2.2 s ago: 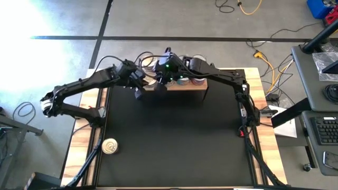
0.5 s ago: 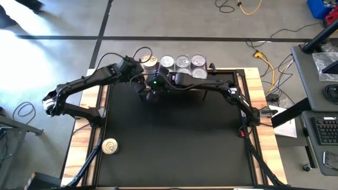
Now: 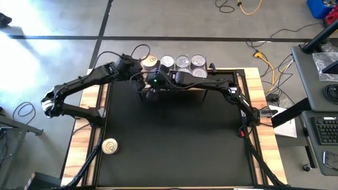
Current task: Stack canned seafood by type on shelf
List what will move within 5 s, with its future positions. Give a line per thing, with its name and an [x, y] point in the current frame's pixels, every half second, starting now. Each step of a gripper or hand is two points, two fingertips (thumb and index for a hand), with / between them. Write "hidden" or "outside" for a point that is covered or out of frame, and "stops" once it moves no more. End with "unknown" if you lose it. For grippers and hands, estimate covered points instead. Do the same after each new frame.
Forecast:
gold-lidded seafood can: [110, 146] [110, 146] [110, 146] [110, 146] [110, 146] [110, 146] [110, 146] [110, 146] [110, 146] [119, 146] [161, 147]
left gripper: [145, 90]/[147, 74] [130, 83]/[131, 81] [131, 87]/[131, 84] [131, 89]/[131, 87] [129, 91]/[129, 89] [125, 98]/[125, 96] [121, 118]/[122, 116] [109, 140]/[112, 137] [106, 150]/[116, 142] [112, 153]/[121, 140] [133, 154]/[140, 139]
right gripper: [145, 90]/[145, 78] [144, 90]/[145, 76] [144, 90]/[145, 75] [145, 88]/[146, 73] [144, 86]/[146, 71] [144, 82]/[146, 67] [146, 79]/[147, 67] [162, 83]/[163, 72] [174, 115]/[176, 103] [185, 133]/[188, 112] [174, 144]/[178, 125]

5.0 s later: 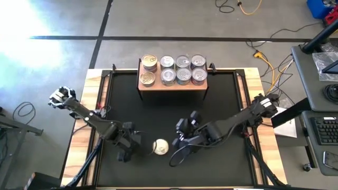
gold-lidded seafood can: [161, 147] [165, 147] [165, 147] [165, 147] [164, 147] [166, 151] [172, 158] [175, 157] [175, 155] [175, 154] [163, 132]
left gripper: [133, 154]/[140, 139] [130, 154]/[138, 141] [139, 155]/[146, 141] [152, 155]/[159, 140] [156, 154]/[165, 140] [162, 158]/[171, 145] [167, 164]/[176, 151] [170, 164]/[178, 150] [172, 162]/[179, 148] [173, 161]/[179, 147] [163, 141]/[167, 126]
right gripper: [174, 144]/[178, 125] [177, 152]/[175, 132] [176, 155]/[175, 134] [170, 157]/[168, 137] [165, 156]/[164, 138] [165, 158]/[164, 140] [168, 160]/[166, 145] [175, 165]/[174, 148] [177, 165]/[177, 148] [173, 163]/[173, 146] [174, 144]/[176, 126]

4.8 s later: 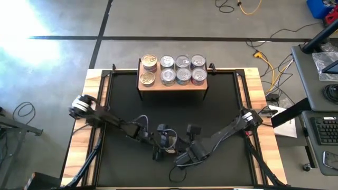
gold-lidded seafood can: [172, 145] [150, 113] [142, 91] [143, 79] [147, 76] [148, 76] [149, 76] [150, 77] [152, 77] [151, 77] [148, 77]
left gripper: [171, 153]/[176, 138] [151, 122]/[153, 107] [143, 100]/[146, 84] [145, 88]/[147, 73] [149, 85]/[150, 70] [150, 84]/[151, 69] [151, 84]/[152, 70] [151, 85]/[153, 70] [150, 84]/[152, 68] [145, 83]/[146, 66] [139, 81]/[139, 66]
right gripper: [175, 158]/[176, 140] [173, 123]/[175, 106] [159, 97]/[160, 82] [151, 85]/[151, 71] [149, 83]/[151, 69] [149, 82]/[150, 68] [148, 83]/[150, 68] [148, 83]/[149, 69] [151, 83]/[152, 69] [152, 84]/[153, 69] [148, 84]/[150, 69]

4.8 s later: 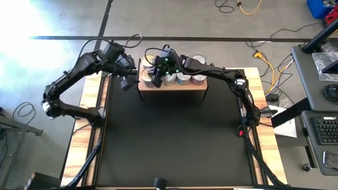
left gripper: [139, 82]/[140, 66] [139, 79]/[137, 64] [136, 76]/[132, 62] [146, 95]/[145, 88] [155, 102]/[156, 98] [163, 102]/[164, 100] [164, 110]/[166, 108] [166, 118]/[168, 116] [149, 115]/[150, 113] [137, 112]/[138, 109] [134, 111]/[134, 108]
right gripper: [150, 84]/[151, 69] [146, 84]/[148, 69] [144, 83]/[146, 69] [149, 93]/[150, 86] [173, 102]/[173, 98] [203, 109]/[203, 107] [210, 116]/[210, 114] [218, 122]/[218, 121] [225, 119]/[225, 117] [219, 120]/[219, 118] [219, 123]/[218, 121]

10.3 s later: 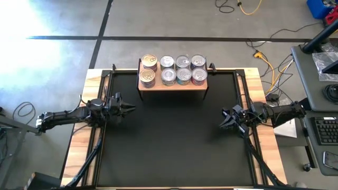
human hand: outside outside [337, 165]/[334, 166] [337, 164]/[333, 166] [337, 163]/[333, 165] [337, 162]/[330, 163] [336, 160]/[328, 162] outside outside outside outside

